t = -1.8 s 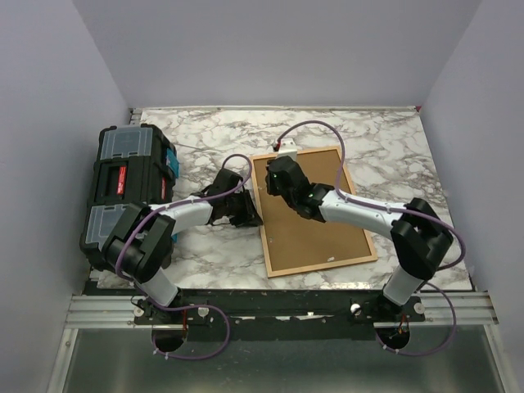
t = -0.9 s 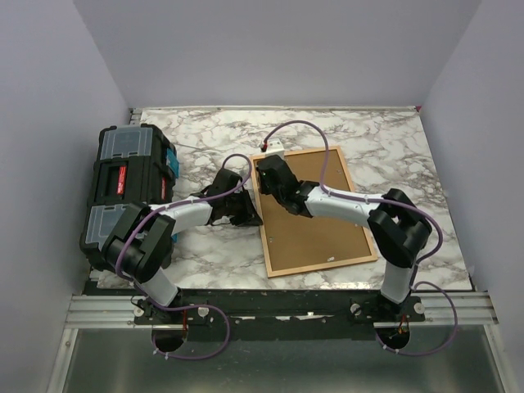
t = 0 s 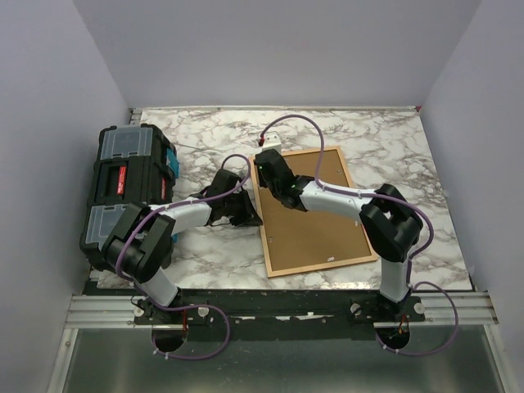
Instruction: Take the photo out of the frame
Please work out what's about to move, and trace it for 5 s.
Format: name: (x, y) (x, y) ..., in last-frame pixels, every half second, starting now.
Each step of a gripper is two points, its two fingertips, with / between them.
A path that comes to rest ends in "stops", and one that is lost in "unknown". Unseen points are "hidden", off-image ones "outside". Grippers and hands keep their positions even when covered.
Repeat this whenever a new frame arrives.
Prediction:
robot's right gripper: (261, 171)/(265, 170) (259, 169)/(263, 168) (259, 173)/(264, 172) (262, 175)/(267, 174) (261, 176)/(265, 175) (260, 174)/(264, 173) (261, 174)/(265, 173) (263, 173)/(267, 172) (265, 161)/(270, 160) (262, 172)/(267, 171) (262, 174)/(266, 173)

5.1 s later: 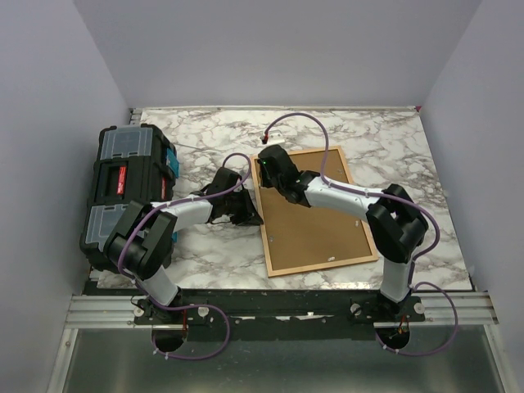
green and black screwdriver: hidden hidden hidden hidden (292, 205) (232, 237) (206, 251) (202, 254) (194, 254) (185, 255) (177, 260)
robot's left gripper: (260, 222)/(262, 221) (260, 222)/(262, 221) (260, 222)/(262, 221) (256, 220)/(264, 217) (250, 177)/(267, 173) (215, 126)/(241, 133) (199, 139)/(228, 147) stops
robot's right gripper: (261, 174)/(266, 173) (262, 172)/(266, 171) (262, 170)/(266, 169) (281, 156)/(286, 156) (312, 198)/(316, 197) (233, 229)/(236, 228) (203, 245)/(206, 245) (201, 245)/(204, 246) (203, 246)/(211, 247) (201, 240)/(212, 242) (207, 241)/(223, 239)

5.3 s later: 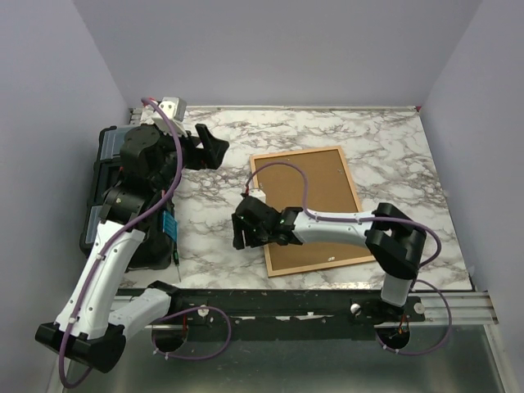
wooden picture frame: (309, 205) (309, 205) (309, 205) (309, 205) (313, 202) (311, 198) (302, 197) (298, 197) (296, 197) (292, 196) (284, 196)
brown backing board: (309, 205) (309, 205) (309, 205) (309, 205) (313, 202) (311, 198) (302, 197) (298, 197) (296, 197) (292, 196) (284, 196)
robot's left gripper: (200, 139)/(226, 142) (207, 147)/(232, 142) (229, 169)/(248, 159) (241, 188)/(255, 173) (243, 196)/(255, 179) (249, 192)/(264, 180) (253, 223)/(266, 208) (257, 232)/(266, 218) (262, 224)/(265, 220) (256, 221)/(260, 217) (250, 222)/(253, 217)
robot's right gripper: (235, 245)/(253, 241) (262, 256)/(280, 251) (262, 254)/(274, 251) (265, 252)/(270, 250) (277, 252)/(282, 250) (282, 249)/(285, 247) (282, 255)/(285, 253) (281, 255)/(284, 253) (284, 255)/(287, 252) (269, 259)/(290, 240) (268, 265)/(288, 243)

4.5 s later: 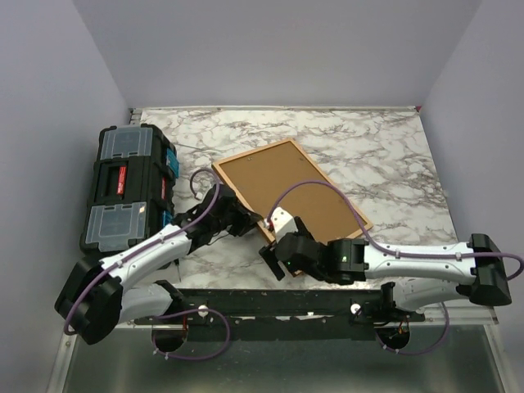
wooden picture frame: (292, 196) (284, 196) (274, 193) (266, 190) (265, 189) (265, 189) (264, 187) (265, 183) (269, 174) (272, 161) (273, 159)
brown backing board: (292, 196) (284, 196) (274, 193) (266, 190) (265, 189) (265, 189) (264, 187) (265, 183) (270, 174) hidden hidden
robot's left gripper: (256, 221)/(259, 217) (250, 222)/(253, 217) (238, 219)/(241, 214) (230, 214)/(233, 209) (230, 214)/(234, 209) (230, 215)/(233, 210) (228, 213)/(233, 205) (190, 188)/(206, 172) (169, 189)/(187, 174) (168, 192)/(185, 177) (169, 194)/(185, 179)
robot's right gripper: (269, 260)/(290, 240) (269, 265)/(289, 243) (273, 267)/(291, 241) (285, 269)/(296, 242) (279, 254)/(290, 229) (272, 248)/(280, 228) (272, 234)/(274, 230) (275, 230)/(278, 225) (284, 212)/(288, 207) (295, 193)/(301, 188) (307, 178)/(312, 175)

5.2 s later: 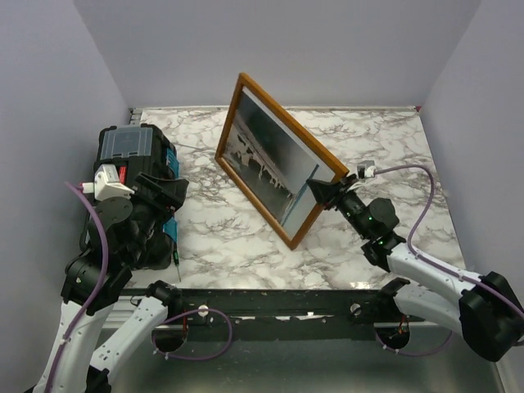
wooden picture frame: (273, 161) (276, 179) (280, 190) (278, 195) (273, 201) (269, 203) (269, 203) (269, 203) (264, 198) (258, 194) (285, 188)
coastal photo print: (272, 162) (274, 181) (278, 192) (276, 197) (271, 202) (268, 205) stops
robot's left gripper: (169, 195)/(185, 180) (171, 198)/(187, 183) (177, 200)/(192, 186) (184, 202)/(200, 187) (186, 200)/(201, 186) (182, 181)/(203, 172) (170, 140)/(200, 138) (154, 157)/(184, 154) stops
robot's right gripper: (307, 181)/(311, 179) (311, 208)/(313, 209) (314, 213)/(316, 216) (310, 222)/(319, 235) (299, 235)/(313, 250) (299, 246)/(322, 253) (239, 244)/(262, 236) (225, 248)/(239, 240) (230, 244)/(235, 241) (225, 231)/(231, 228) (247, 212)/(253, 210)

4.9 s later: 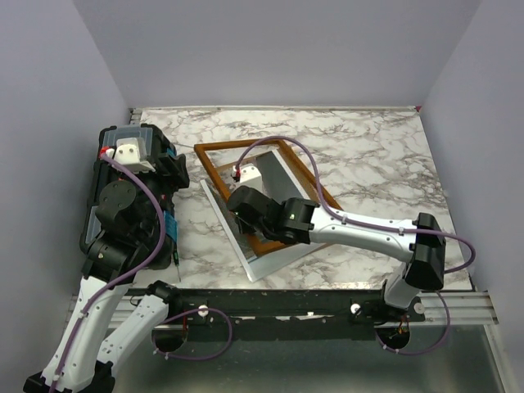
wooden picture frame: (267, 190) (362, 180) (377, 165) (372, 165) (366, 165) stops
robot's left gripper: (153, 157)/(182, 154) (153, 157)/(183, 154) (157, 157)/(186, 154) (161, 158)/(189, 155) (172, 159)/(201, 157) (201, 175)/(229, 178) (224, 229)/(244, 227) (228, 257)/(248, 246) (232, 251)/(249, 237) (233, 248)/(246, 236) (233, 245)/(246, 233)
robot's right gripper: (239, 217)/(245, 215) (321, 196)/(327, 194) (338, 193)/(343, 190) (338, 197)/(343, 194) (331, 181)/(355, 176) (282, 224)/(303, 222) (279, 230)/(298, 229) (283, 226)/(299, 227) (283, 226)/(299, 227) (283, 230)/(299, 231) (280, 232)/(296, 234)

